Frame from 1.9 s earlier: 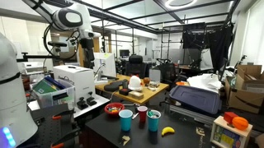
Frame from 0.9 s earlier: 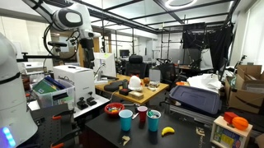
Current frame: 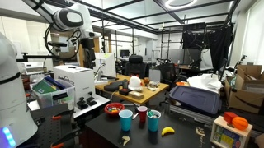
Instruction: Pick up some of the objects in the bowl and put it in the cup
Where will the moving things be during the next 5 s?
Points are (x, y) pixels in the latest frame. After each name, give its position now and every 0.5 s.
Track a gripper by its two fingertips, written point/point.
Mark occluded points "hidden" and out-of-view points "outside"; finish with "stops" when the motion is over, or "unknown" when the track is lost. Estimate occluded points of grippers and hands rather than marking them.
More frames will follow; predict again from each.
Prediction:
gripper: (95, 66)/(92, 64) (100, 69)/(97, 67) (107, 74)/(103, 72) (113, 82)/(108, 80) (117, 89)/(113, 85) (121, 94)/(116, 91) (117, 101)/(113, 97) (115, 106)/(112, 102) (116, 109)/(114, 104) (114, 109)/(112, 104) (114, 112)/(111, 107)

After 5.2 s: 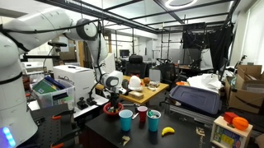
gripper: (115, 112)/(112, 107) (117, 109)/(114, 104) (116, 109)/(113, 104) (115, 111)/(110, 106) (115, 111)/(109, 107) (115, 110)/(108, 107) (117, 110)/(109, 108) (116, 110)/(108, 108) (115, 111)/(107, 108) (116, 110)/(109, 108) (118, 109)/(110, 107)

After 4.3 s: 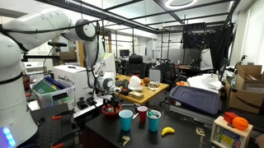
gripper: (115, 111)/(107, 108) (118, 109)/(110, 107) (117, 111)/(109, 109) (116, 112)/(110, 110) (115, 112)/(112, 111) (119, 111)/(112, 109) (117, 110)/(111, 107) (120, 109)/(116, 105) (122, 109)/(119, 104) (120, 109)/(117, 105) (119, 111)/(116, 106)

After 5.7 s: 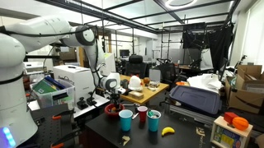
small orange toy: (114, 109) (115, 108) (115, 106) (114, 103) (115, 97) (124, 92) (133, 90) (142, 89) (150, 90) (153, 94) (153, 99)
gripper: (118, 111)/(116, 109) (119, 111)/(118, 110) (119, 109)/(118, 108) (113, 106)/(112, 105) (119, 100)/(118, 98) (129, 95)/(128, 94) (138, 93)/(138, 92) (145, 89)/(146, 88) (150, 92)/(152, 91) (153, 97)/(155, 95) (153, 102)/(155, 101)

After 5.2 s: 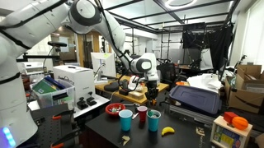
small orange toy: (153, 102) (153, 104) (155, 106) (155, 112) stops
gripper: (152, 105)/(155, 103) (152, 107)/(155, 106) (153, 107)/(156, 105) (152, 105)/(158, 101) (142, 100)/(144, 95) (129, 96)/(128, 92) (115, 96)/(112, 93) (109, 98)/(109, 95) (111, 101)/(114, 98) (112, 104)/(117, 100) (111, 106)/(117, 103)

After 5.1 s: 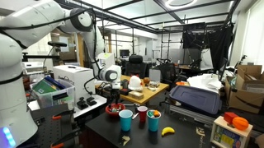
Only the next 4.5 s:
gripper: (111, 107)/(117, 104) (109, 110)/(116, 106) (112, 109)/(117, 105) (113, 110)/(119, 106) (114, 111)/(120, 106) (113, 112)/(119, 107) (113, 113)/(119, 108) (115, 112)/(119, 107) (117, 111)/(119, 108) (118, 109)/(120, 107)

